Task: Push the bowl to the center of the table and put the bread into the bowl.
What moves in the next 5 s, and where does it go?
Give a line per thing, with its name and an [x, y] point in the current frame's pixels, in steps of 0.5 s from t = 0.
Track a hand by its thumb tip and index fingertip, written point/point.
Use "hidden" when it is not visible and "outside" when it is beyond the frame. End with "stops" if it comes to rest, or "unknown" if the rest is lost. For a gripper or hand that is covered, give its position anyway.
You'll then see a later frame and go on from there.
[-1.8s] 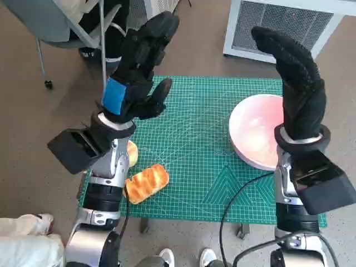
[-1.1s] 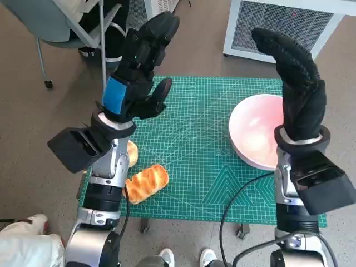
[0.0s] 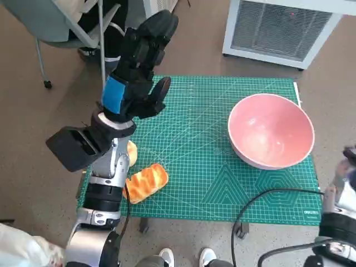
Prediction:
pink bowl: [271, 132] [271, 132] [271, 132] [271, 132] [261, 127] [241, 125] [222, 127] [212, 129] stops
left robot hand: [169, 79]/[176, 17] [166, 78]/[174, 18] [163, 77]/[170, 16] [161, 77]/[168, 16] [156, 77]/[162, 13] [151, 80]/[155, 17] [145, 80]/[147, 20] [141, 82]/[143, 23] [137, 93]/[136, 38] [131, 123]/[135, 72] [125, 162]/[137, 116]
right robot hand: outside outside [355, 123]/[355, 118] [355, 120]/[339, 107] [342, 97]/[317, 92] [318, 90]/[294, 86] [291, 88]/[268, 86] [278, 86]/[256, 86] [293, 65]/[267, 58] [317, 45]/[264, 11] [313, 89]/[243, 31]

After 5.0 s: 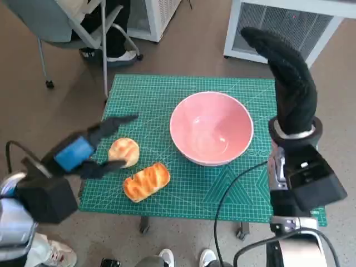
long golden bread loaf: [145, 184] [145, 184] [145, 184] [145, 184] [146, 183] [147, 182] [148, 182] [150, 173] [154, 149] [176, 104] [208, 80]
left robot hand: [125, 162]/[137, 116] [123, 187]/[140, 145] [131, 191]/[145, 151] [139, 195]/[150, 156] [147, 196]/[155, 159] [151, 194]/[158, 163] [153, 195]/[161, 169] [155, 187]/[161, 161] [160, 167]/[165, 138] [182, 125]/[189, 94] [210, 102]/[226, 71]
right robot hand: [313, 89]/[243, 31] [316, 85]/[245, 29] [316, 85]/[246, 30] [316, 85]/[247, 30] [316, 84]/[247, 31] [316, 83]/[247, 32] [316, 83]/[247, 33] [318, 83]/[248, 32] [320, 82]/[250, 33] [323, 81]/[252, 31] [326, 82]/[255, 30]

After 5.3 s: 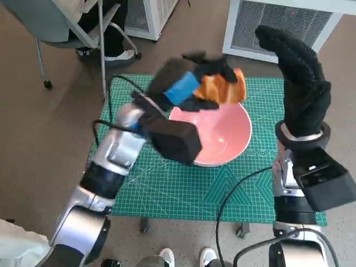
long golden bread loaf: [217, 88] [215, 104] [214, 128] [212, 132] stops
left robot hand: [218, 106]/[235, 80] [215, 119]/[231, 97] [200, 123]/[233, 98] [187, 115]/[215, 66] [139, 112]/[161, 60] [120, 128]/[139, 80] [117, 141]/[136, 99] [117, 154]/[138, 117] [118, 167]/[140, 135] [117, 169]/[139, 139] [117, 167]/[136, 140]

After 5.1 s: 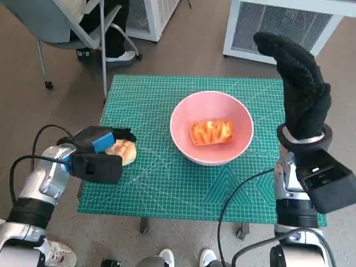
round bread bun: [121, 151] [127, 128] [150, 95] [186, 89] [211, 104] [208, 124] [209, 147] [212, 148] stops
left robot hand: [117, 167]/[135, 140] [121, 142]/[141, 116] [144, 110]/[165, 82] [178, 104]/[203, 76] [202, 116]/[229, 95] [196, 129]/[231, 106] [209, 123]/[241, 76] [211, 82]/[224, 7] [198, 69]/[199, 4] [193, 71]/[193, 3] [192, 78]/[190, 11]
right robot hand: [328, 85]/[255, 36] [327, 84]/[255, 34] [326, 83]/[254, 33] [328, 83]/[254, 31] [334, 85]/[259, 29] [344, 88]/[268, 29] [340, 89]/[269, 30] [347, 85]/[274, 26] [354, 75]/[278, 15] [355, 65]/[278, 8] [355, 61]/[278, 4]

